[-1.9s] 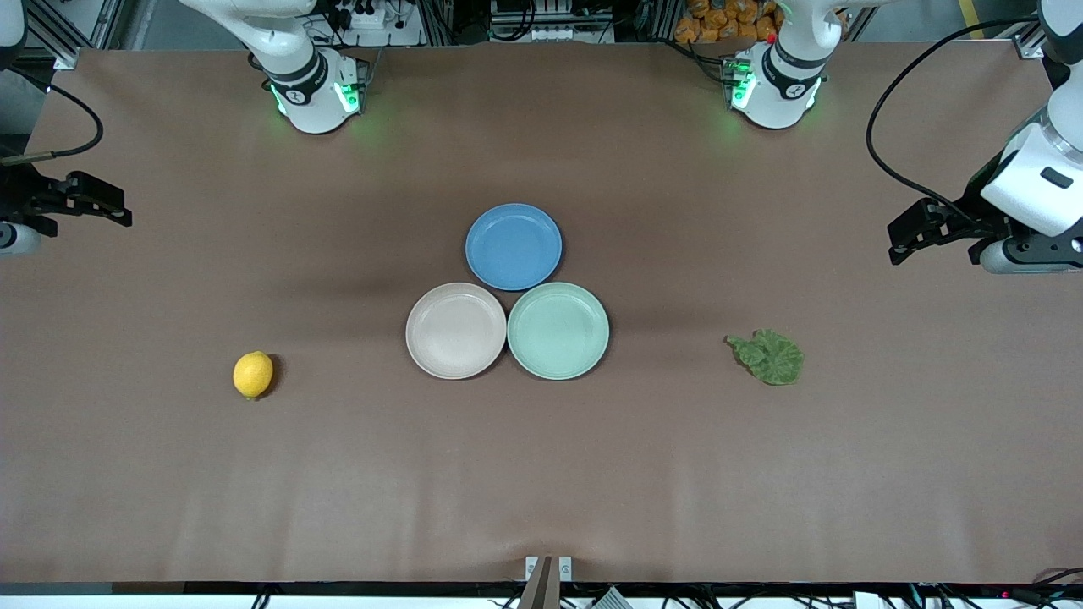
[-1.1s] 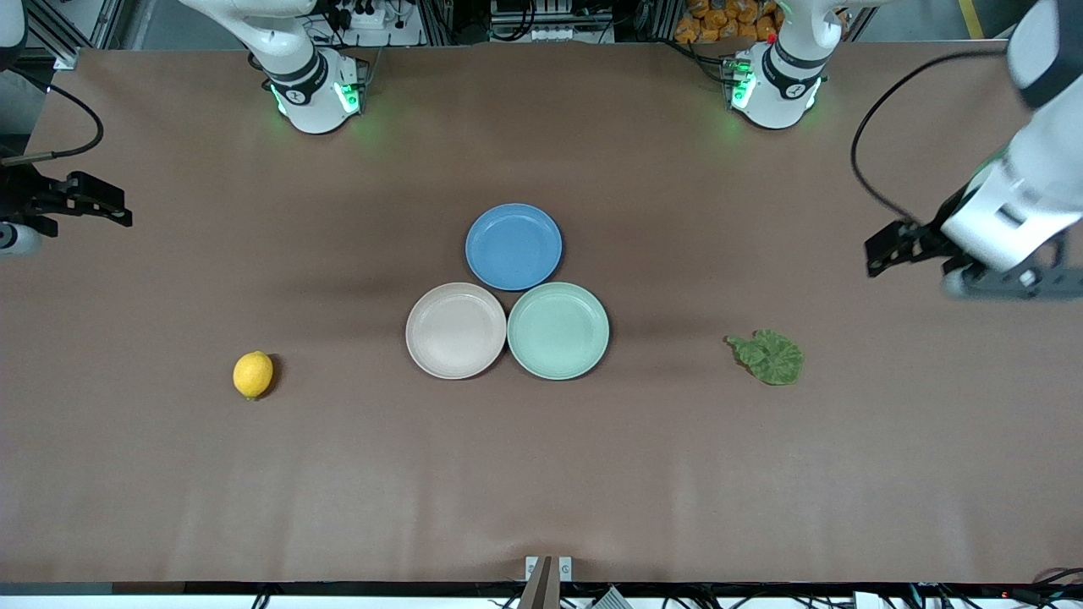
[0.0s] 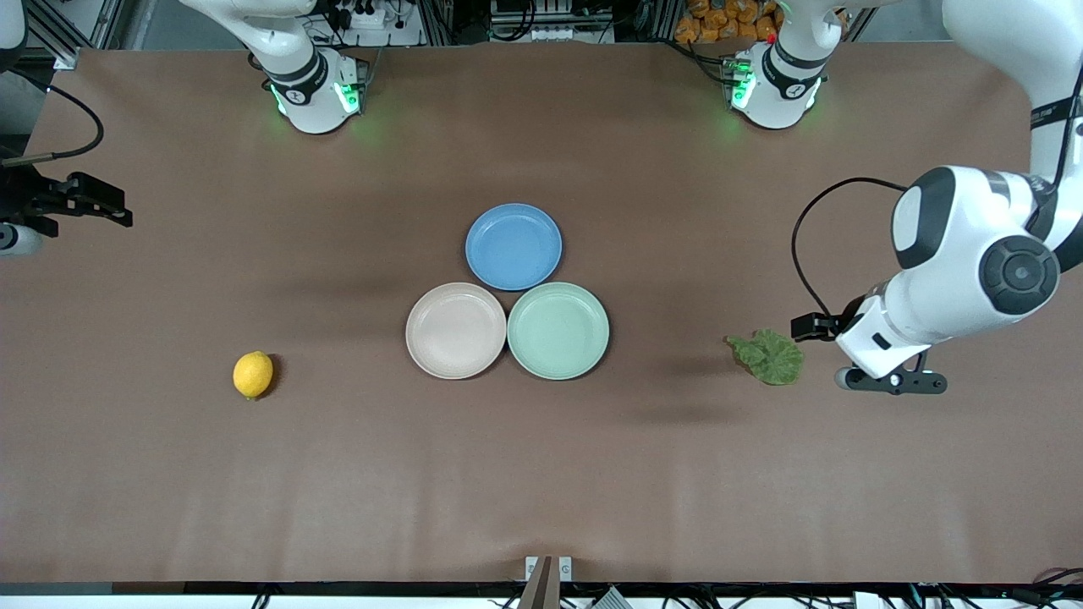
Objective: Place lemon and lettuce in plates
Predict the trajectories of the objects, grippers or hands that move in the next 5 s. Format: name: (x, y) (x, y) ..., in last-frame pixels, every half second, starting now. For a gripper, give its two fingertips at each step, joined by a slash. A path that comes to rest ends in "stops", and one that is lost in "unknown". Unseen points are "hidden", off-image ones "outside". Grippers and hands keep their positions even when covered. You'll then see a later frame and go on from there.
robot's left gripper: (799, 337)/(855, 340) (778, 342)/(831, 345) (763, 341)/(814, 345) (755, 340)/(804, 344) (750, 338)/(798, 344) (730, 347)/(777, 353) (722, 349)/(767, 356) (724, 349)/(768, 355) (731, 350)/(761, 354) (746, 354)/(747, 354) (731, 360)/(733, 360)
robot's right gripper: (61, 230)/(129, 220) (61, 230)/(129, 220) (63, 232)/(131, 223) (100, 267)/(163, 257) (171, 311)/(223, 302) (199, 342)/(246, 335) (212, 358)/(258, 352) (219, 367)/(263, 362) (226, 372)/(270, 367) (228, 374)/(271, 369) (238, 373)/(270, 370)

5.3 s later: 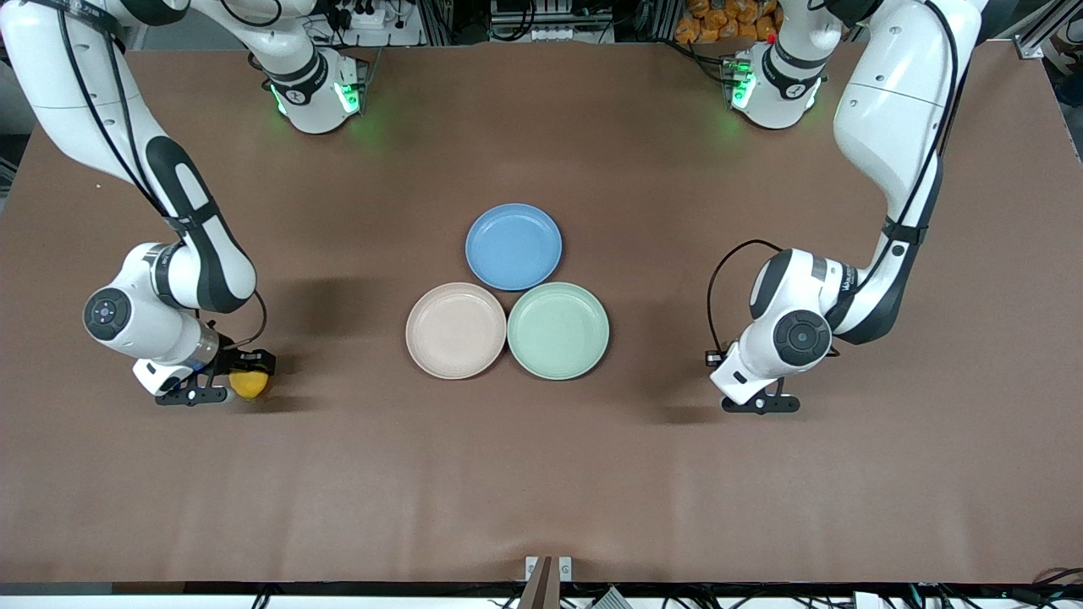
yellow lemon: (249, 379) (249, 379) (245, 381) (237, 385) (230, 391) (256, 385) (293, 373) (332, 358) (353, 350) (375, 336) (399, 321)
robot's left gripper: (728, 364)/(730, 364) (725, 370)/(727, 370) (686, 368)/(688, 368) (643, 354)/(646, 353) (593, 321)/(595, 320) (564, 301)/(567, 300) (549, 308)/(585, 301) (589, 334)/(636, 326) (659, 354)/(708, 346) (743, 364)/(794, 356) (826, 351)/(878, 342)
robot's right gripper: (240, 372)/(270, 370) (241, 373)/(271, 370) (240, 374)/(270, 372) (229, 378)/(260, 375) (220, 383)/(252, 380) (241, 381)/(274, 379) (282, 360)/(316, 359) (320, 345)/(355, 343) (338, 339)/(373, 337) (359, 324)/(395, 322) (383, 308)/(419, 305)

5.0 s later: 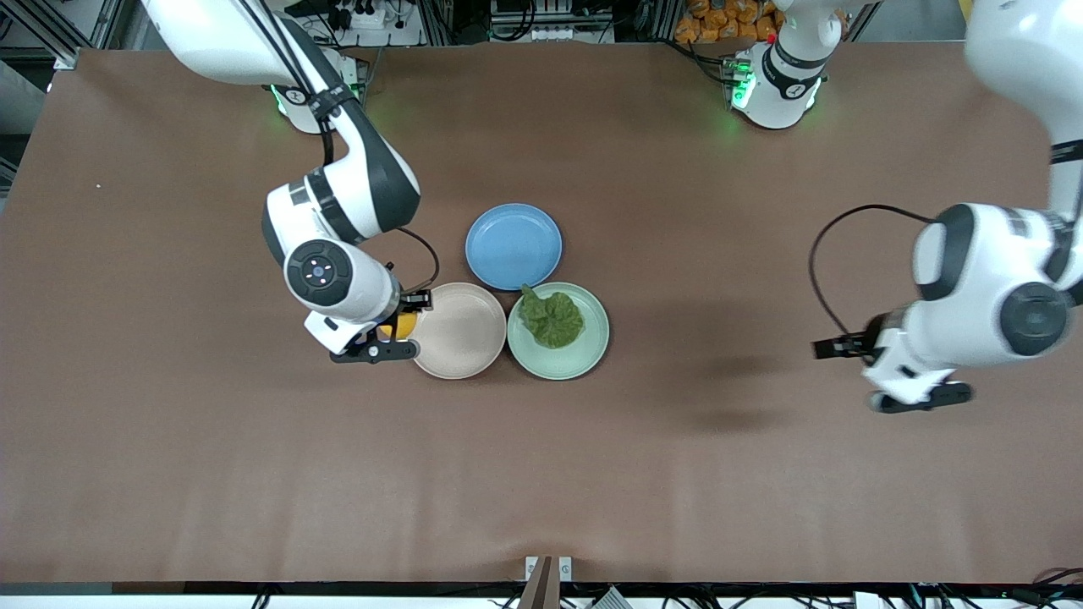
yellow lemon: (398, 321) (427, 316) (441, 322) (446, 325) hidden hidden hidden (452, 306) stops
robot's left gripper: (822, 351)/(874, 342) (926, 336)/(978, 318) (955, 332)/(1015, 311) (977, 256)/(1049, 234) (956, 252)/(1027, 234) (922, 272)/(987, 258) (901, 277)/(961, 262) (869, 276)/(931, 264) (860, 266)/(923, 254) (892, 229)/(960, 233) (909, 193)/(982, 198)
robot's right gripper: (382, 308)/(418, 306) (410, 301)/(444, 297) (426, 308)/(458, 304) (429, 312)/(461, 308) (426, 315)/(470, 311) (419, 319)/(465, 316) (397, 333)/(445, 332) (339, 347)/(390, 344) (259, 358)/(312, 360) (201, 361)/(256, 368) (156, 338)/(215, 347)

